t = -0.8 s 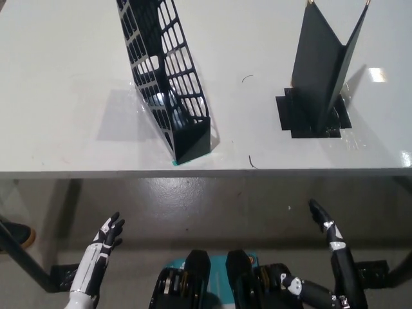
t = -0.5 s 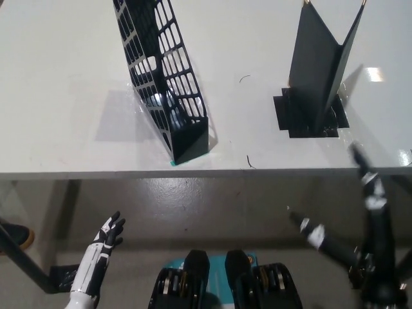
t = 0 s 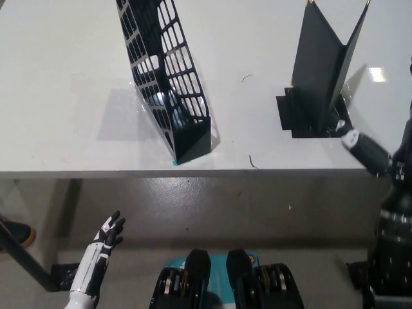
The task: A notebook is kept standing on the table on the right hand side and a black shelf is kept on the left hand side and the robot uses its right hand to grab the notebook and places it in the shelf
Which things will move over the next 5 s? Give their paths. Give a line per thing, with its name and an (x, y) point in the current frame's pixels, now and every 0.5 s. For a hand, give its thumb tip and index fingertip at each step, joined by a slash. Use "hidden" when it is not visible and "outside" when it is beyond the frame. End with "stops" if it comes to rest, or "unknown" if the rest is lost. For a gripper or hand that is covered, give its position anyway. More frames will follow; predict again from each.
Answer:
black notebook: (324, 63) (324, 63) (324, 63) (311, 58) (309, 58) (315, 40) (321, 34) (278, 15) (205, 3) (170, 11) (167, 12)
left robot hand: (122, 239)/(118, 212) (122, 239)/(119, 212) (123, 241)/(120, 214) (123, 243)/(120, 216) (123, 244)/(120, 217) (122, 245)/(119, 218) (122, 246)/(120, 219) (122, 249)/(119, 221) (122, 253)/(119, 226) (122, 255)/(120, 228) (122, 257)/(120, 231)
right robot hand: (339, 122)/(411, 59) (336, 70)/(408, 6) (324, 41)/(389, 8) (295, 46)/(343, 29) (300, 49)/(334, 46) (319, 27)/(350, 29) (325, 19)/(359, 23) (284, 10)/(330, 12) (206, 0)/(257, 0) (161, 0)/(212, 0) (159, 0)/(211, 0)

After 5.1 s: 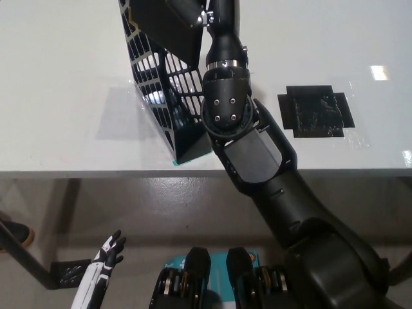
black notebook: (167, 12) (174, 5) (180, 4) (177, 26) (158, 31) (175, 80) (178, 84) stops
left robot hand: (122, 257)/(120, 231) (122, 263)/(118, 236) (121, 267)/(118, 240) (121, 267)/(118, 240) (122, 268)/(120, 241) (122, 267)/(120, 239) (122, 267)/(120, 240) (122, 268)/(121, 241) (122, 267)/(121, 240) (122, 265)/(120, 238) (121, 262)/(119, 235)
right robot hand: (160, 0)/(211, 0) (169, 0)/(219, 0) (176, 0)/(225, 0) (173, 0)/(212, 0) (136, 1)/(180, 0) (89, 4)/(161, 0) (106, 0)/(177, 0) (183, 6)/(266, 0) (258, 69)/(344, 31) (298, 202)/(367, 125) (290, 254)/(343, 188)

